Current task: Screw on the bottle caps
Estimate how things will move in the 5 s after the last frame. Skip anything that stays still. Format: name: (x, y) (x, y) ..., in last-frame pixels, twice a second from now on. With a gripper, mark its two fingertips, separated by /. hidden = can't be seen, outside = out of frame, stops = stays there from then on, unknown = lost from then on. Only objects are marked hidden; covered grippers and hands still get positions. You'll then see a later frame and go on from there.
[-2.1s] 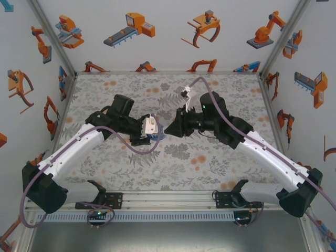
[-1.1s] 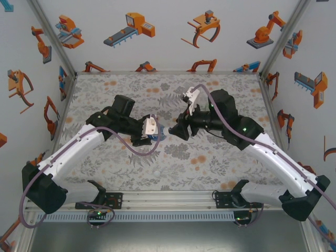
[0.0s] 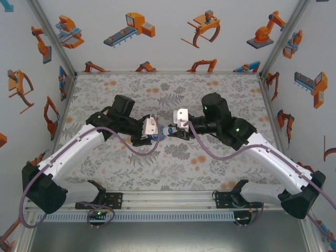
blue-labelled bottle: (156, 133) (156, 134) (155, 134) (156, 134) (156, 133) (156, 133) (156, 133) (156, 133) (156, 132) (172, 124) (191, 107)
white and blue bottle cap: (168, 131) (167, 131) (165, 132) (168, 131) (169, 131) (168, 131) (168, 131) (167, 131) (167, 130) (179, 120) hidden
robot's left gripper: (159, 130)/(157, 142) (157, 130)/(156, 142) (155, 131)/(154, 143) (158, 129)/(157, 142) (158, 129)/(157, 142) (158, 130)/(157, 142) (158, 130)/(157, 142) (156, 130)/(156, 142) (157, 127)/(157, 139) (157, 116)/(158, 137) (149, 105)/(156, 124)
robot's right gripper: (165, 133)/(165, 125) (164, 126)/(166, 121) (168, 119)/(172, 122) (169, 118)/(176, 115) (167, 133)/(169, 121) (164, 134)/(165, 124) (163, 128)/(165, 122) (169, 119)/(173, 120) (169, 118)/(174, 121) (179, 114)/(184, 116) (194, 91)/(200, 91)

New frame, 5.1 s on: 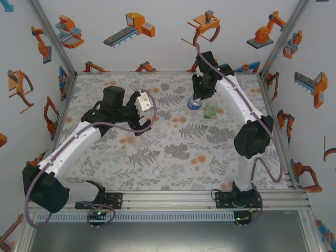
clear plastic bottle: (139, 144) (139, 144) (139, 144) (139, 144) (139, 144) (139, 144) (141, 144) (150, 144) (160, 143) stops
robot's left gripper: (149, 105)/(156, 123) (149, 105)/(156, 123) (147, 103)/(155, 119) (123, 87)/(137, 97) (103, 93)/(119, 95) (107, 94)/(121, 96) (109, 95)/(123, 97) (111, 96)/(124, 98) (127, 100)/(138, 105) (153, 117)/(156, 128) (163, 134)/(163, 144)
robot's right gripper: (194, 90)/(200, 90) (194, 95)/(201, 94) (193, 88)/(201, 86) (161, 120)/(173, 116) (139, 137)/(151, 133) (136, 141)/(145, 137) (138, 140)/(144, 137) (140, 140)/(146, 137) (160, 142)/(162, 135) (170, 142)/(169, 135) (173, 143)/(171, 136)

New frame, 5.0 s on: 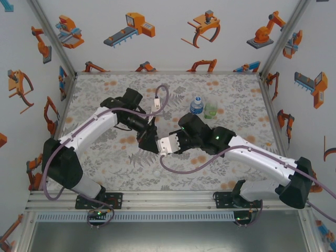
clear plastic bottle: (161, 141) (159, 141) (158, 137) (148, 117) (136, 104) (134, 101) stops
robot's left gripper: (163, 134)/(163, 144) (165, 137)/(166, 144) (166, 138)/(166, 144) (146, 114)/(151, 120) (131, 101)/(138, 106) stops
robot's right gripper: (173, 143)/(171, 136) (171, 144)/(169, 137) (170, 145)/(168, 134) (167, 146)/(171, 135) (151, 172)/(156, 162) (147, 171)/(151, 164) (149, 172)/(152, 166) (164, 144)/(169, 141) (167, 142)/(175, 140) stops

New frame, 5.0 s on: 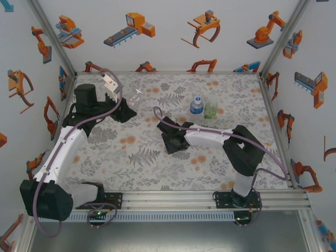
clear plastic bottle: (133, 100) (133, 100) (133, 100) (133, 100) (133, 100) (135, 102) (139, 105) (143, 109) (149, 119) (151, 128) (152, 134)
white and blue bottle cap: hidden hidden (175, 152) (175, 151) (175, 151) (175, 151) hidden hidden hidden (178, 124) (172, 129)
robot's left gripper: (129, 100)/(136, 105) (129, 100)/(136, 105) (130, 100)/(136, 105) (130, 100)/(136, 105) (130, 100)/(136, 105) (130, 100)/(136, 105) (130, 100)/(136, 105) (137, 105)/(142, 111) (148, 110)/(151, 119) (154, 126)/(153, 137) (154, 128)/(153, 140)
robot's right gripper: (167, 144)/(174, 142) (167, 143)/(170, 143) (176, 141)/(182, 143) (172, 138)/(180, 137) (172, 143)/(179, 142) (171, 142)/(177, 141) (171, 143)/(177, 142) (169, 133)/(175, 131) (179, 118)/(183, 113) (174, 124)/(176, 117) (168, 128)/(168, 120)

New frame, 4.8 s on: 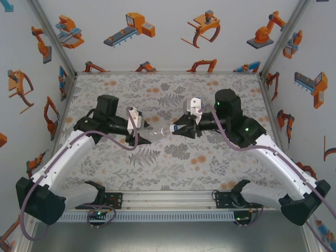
white and blue bottle cap: (174, 128) (170, 129) (169, 130) stops
robot's right gripper: (171, 128)/(171, 120) (166, 130)/(166, 122) (166, 130)/(166, 122) (165, 131)/(165, 123) (164, 133)/(164, 124) (164, 119)/(168, 118) (166, 117)/(170, 121) (167, 111)/(176, 107) (167, 126)/(169, 112) (167, 133)/(167, 118) (165, 134)/(165, 122)

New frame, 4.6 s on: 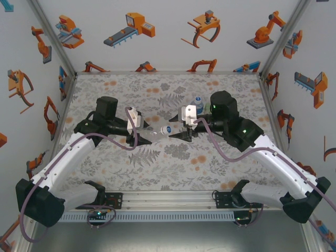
robot's right gripper: (167, 133)/(167, 120) (164, 134)/(164, 122) (163, 131)/(164, 123) (165, 117)/(170, 117) (166, 114)/(173, 117) (165, 125)/(170, 112) (164, 133)/(164, 120) (163, 133)/(163, 125) (162, 120)/(165, 117) (164, 116)/(168, 118) (168, 112)/(177, 105)

